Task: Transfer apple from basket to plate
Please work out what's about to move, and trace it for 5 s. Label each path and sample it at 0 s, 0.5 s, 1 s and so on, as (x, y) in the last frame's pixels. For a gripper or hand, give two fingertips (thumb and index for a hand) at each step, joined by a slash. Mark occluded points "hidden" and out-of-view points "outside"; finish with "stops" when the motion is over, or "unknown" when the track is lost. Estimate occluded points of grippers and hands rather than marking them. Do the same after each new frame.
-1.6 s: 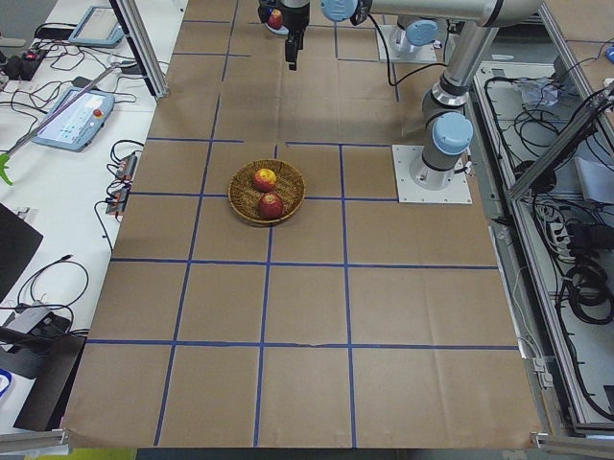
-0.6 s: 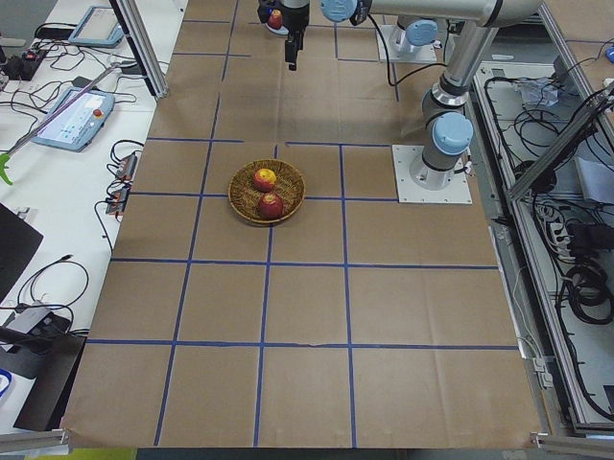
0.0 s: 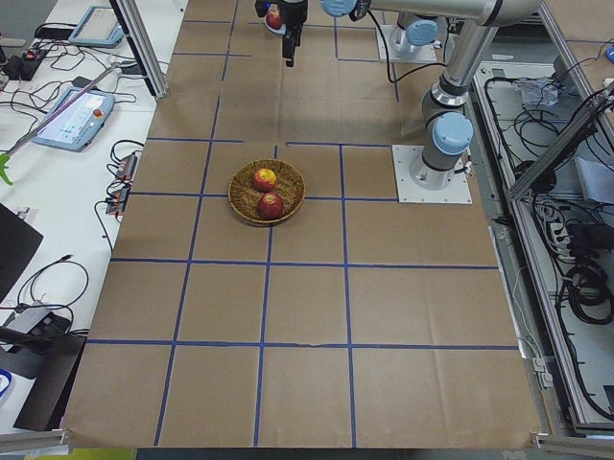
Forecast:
person's hand: outside outside outside (35, 3)/(39, 8) (37, 7)/(41, 12) (38, 14)/(42, 17) (40, 20)/(44, 23) stops
robot's left gripper: (289, 66)/(296, 47) (287, 67)/(293, 48) (286, 68)/(292, 49) (290, 81)/(295, 62) (286, 121)/(294, 102) (271, 158)/(285, 140) (263, 176)/(276, 158) (257, 183)/(271, 165) (259, 188)/(272, 170) (261, 191)/(273, 174) (260, 188)/(268, 177)

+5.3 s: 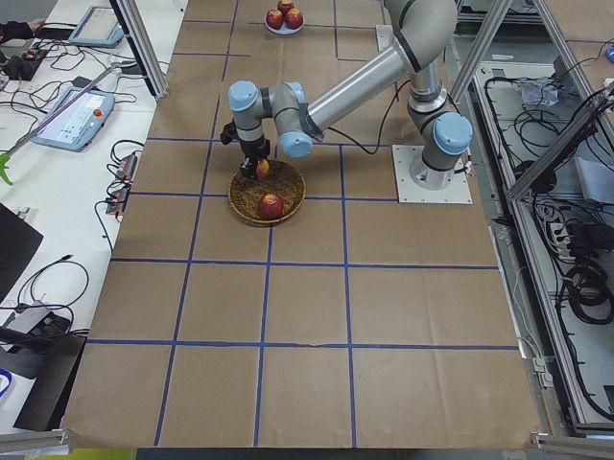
red-yellow apple: (258, 169) (260, 105) (265, 89) (273, 87) stops
robot's left gripper: (254, 164)/(261, 154) (260, 110)/(264, 102) (267, 91)/(271, 83) (275, 94)/(279, 86) (278, 97)/(281, 89) (278, 98)/(282, 90) (277, 98)/(281, 90) (276, 98)/(281, 88) (273, 91)/(279, 77) (280, 73)/(285, 57) (297, 70)/(302, 52)

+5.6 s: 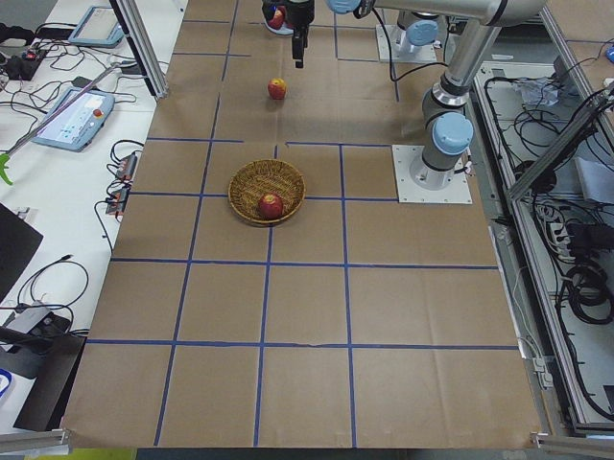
red-yellow apple: (277, 89) (277, 89) (277, 89) (277, 89) (277, 89) (277, 89) (277, 86) (269, 49) (262, 11) hidden hidden
robot's right gripper: outside (276, 9)/outside (266, 48)/(270, 33) (265, 70)/(269, 55) (269, 84)/(273, 70) (276, 97)/(279, 82) (275, 94)/(276, 84) (265, 79)/(267, 71) (261, 25)/(262, 17) outside outside

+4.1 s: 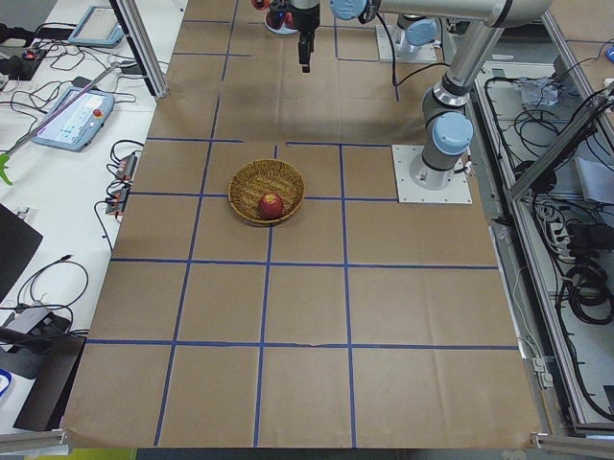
robot's right gripper: (261, 10)/(262, 2) outside outside (284, 1)/outside (287, 7)/(285, 2) (286, 6)/(284, 0) outside outside outside outside outside

